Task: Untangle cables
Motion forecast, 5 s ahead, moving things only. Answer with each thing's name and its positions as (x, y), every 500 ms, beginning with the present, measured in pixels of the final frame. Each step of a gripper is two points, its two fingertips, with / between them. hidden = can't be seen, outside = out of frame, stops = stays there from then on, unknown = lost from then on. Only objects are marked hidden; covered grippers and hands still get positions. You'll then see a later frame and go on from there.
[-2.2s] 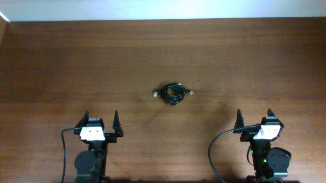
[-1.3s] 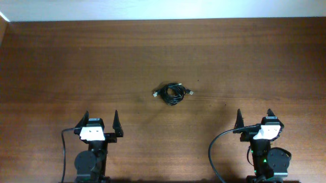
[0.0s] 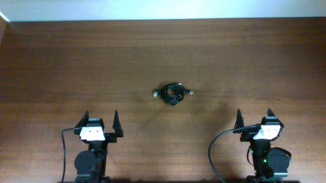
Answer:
robot's left gripper: (88, 113)/(115, 111) (88, 113)/(115, 111) (88, 113)/(115, 111) (88, 113)/(115, 111) (74, 105)/(106, 103) (91, 52)/(123, 64) (126, 62)/(144, 65) (130, 70)/(147, 69) (135, 74)/(154, 72) (156, 90)/(171, 90) (161, 88)/(168, 89)
robot's right gripper: (240, 110)/(268, 110) (240, 110)/(268, 110) (240, 110)/(268, 110) (240, 110)/(268, 110) (240, 110)/(268, 110) (240, 110)/(268, 110) (240, 110)/(268, 110) (248, 115)/(273, 100) (221, 79)/(236, 87) (190, 95)/(203, 105) (191, 94)/(204, 104)

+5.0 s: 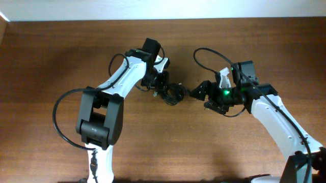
thin black cable with dark plugs: (174, 93) (176, 86) (177, 80) (180, 73) (186, 62) (183, 47) (171, 45) (177, 65) (184, 68) (190, 67) (193, 62)
long black cable with silver plugs: (174, 94) (175, 88) (176, 83) (177, 78) (181, 73) (182, 67) (176, 65) (177, 76) (181, 78) (184, 77) (186, 75)
robot's left gripper: (161, 88)/(168, 89) (166, 90)/(166, 90) (158, 80)/(158, 80) (165, 64)/(165, 64) (181, 57)/(181, 57) (167, 38)/(167, 38) (158, 37)/(158, 37) (170, 59)/(170, 59) (180, 63)/(180, 63) (184, 61)/(184, 61) (159, 63)/(179, 64)
robot's right gripper: (191, 94)/(204, 104) (191, 94)/(206, 104) (193, 94)/(208, 104) (192, 94)/(208, 104) (186, 78)/(197, 86) (196, 88)/(212, 100) (205, 95)/(224, 107) (206, 53)/(224, 59) (197, 65)/(210, 69) (204, 60)/(205, 60) (203, 40)/(203, 40)

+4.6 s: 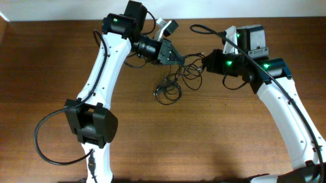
thin black cable with dark plugs: (191, 67) (194, 60) (196, 57) (192, 59) (199, 43) (218, 37) (247, 45) (245, 36) (219, 32) (204, 34) (194, 34)
long black cable with silver plugs: (184, 77) (186, 74) (186, 74) (184, 79) (186, 84) (185, 89) stops
robot's left gripper: (183, 61)/(184, 61) (159, 63)/(178, 64) (156, 63)/(176, 65) (156, 62)/(176, 64) (156, 61)/(176, 63) (156, 61)/(176, 63) (156, 61)/(176, 63) (142, 56)/(163, 58) (158, 50)/(174, 56) (192, 16)/(206, 35) (201, 17)/(205, 23)
robot's right gripper: (205, 60)/(205, 60) (208, 42)/(208, 42) (205, 43)/(205, 43) (200, 39)/(200, 39) (200, 19)/(200, 19) outside outside outside outside outside outside

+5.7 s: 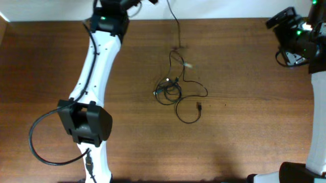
thin black cable with dark plugs: (179, 34) (99, 43) (56, 49) (42, 51) (42, 50) (53, 46) (57, 43) stops
robot's left gripper: outside (66, 4)/(66, 4) outside/(12, 18) (22, 58)/(42, 47) (10, 87)/(28, 72) (33, 73)/(33, 73) (30, 50)/(25, 32) (69, 55)/(71, 38) (61, 65)/(74, 56) (67, 54)/(83, 44) (49, 69)/(61, 52)
robot's right gripper: (269, 22)/(284, 49) (256, 39)/(276, 60) (227, 42)/(249, 59) (227, 44)/(249, 61) (227, 46)/(250, 61) (227, 46)/(250, 61) (227, 48)/(250, 63) (219, 49)/(243, 63) (217, 51)/(241, 63) (217, 53)/(241, 65) (217, 47)/(240, 59)

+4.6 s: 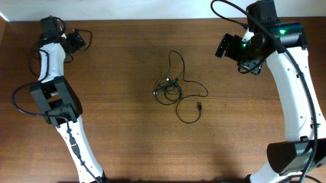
long black cable with silver plugs: (185, 88) (185, 88) (185, 88) (185, 88) (197, 43) (231, 53) (226, 62) (221, 71) (215, 69) (214, 60) (213, 55)
short coiled black cable: (169, 92) (169, 92) (169, 92) (169, 92) (169, 83) (168, 79) stops
robot's left gripper: (63, 53)/(81, 42) (68, 67)/(80, 50) (107, 62)/(126, 53) (102, 64)/(122, 55) (102, 64)/(122, 55) (133, 50)/(144, 48) (180, 47)/(188, 55) (208, 43)/(206, 56) (213, 36)/(213, 37) (209, 37)/(209, 37) (207, 8)/(207, 8)
robot's right gripper: (217, 53)/(241, 65) (215, 48)/(239, 60) (192, 84)/(215, 81) (204, 89)/(204, 89) outside outside (231, 9)/(231, 10) (220, 16)/(220, 16) (215, 19)/(215, 19) (254, 21)/(264, 39) (212, 40)/(236, 41)

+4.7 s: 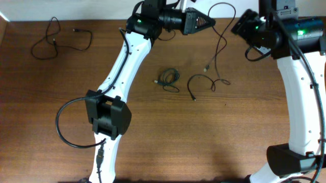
long black cable with silver plugs: (216, 56) (211, 53) (212, 54) (209, 54) (213, 57) (213, 56) (213, 53) (218, 58) (210, 58) (220, 54) (221, 55)
robot's left gripper: (214, 23)/(214, 23) outside outside outside (179, 8)/outside (177, 19)/(188, 12) (194, 33)/(200, 42) (224, 40)/(226, 56) (217, 42)/(218, 43) (204, 29)/(210, 40) (225, 40)/(226, 53)
robot's right gripper: (237, 26)/(257, 40) (209, 42)/(229, 39) (208, 35)/(228, 33) (205, 42)/(210, 41) (217, 27)/(218, 27) (231, 7)/(231, 7) (226, 4)/(226, 4) (223, 7)/(223, 7) (223, 9)/(223, 9) (235, 5)/(235, 5) (227, 7)/(227, 7)

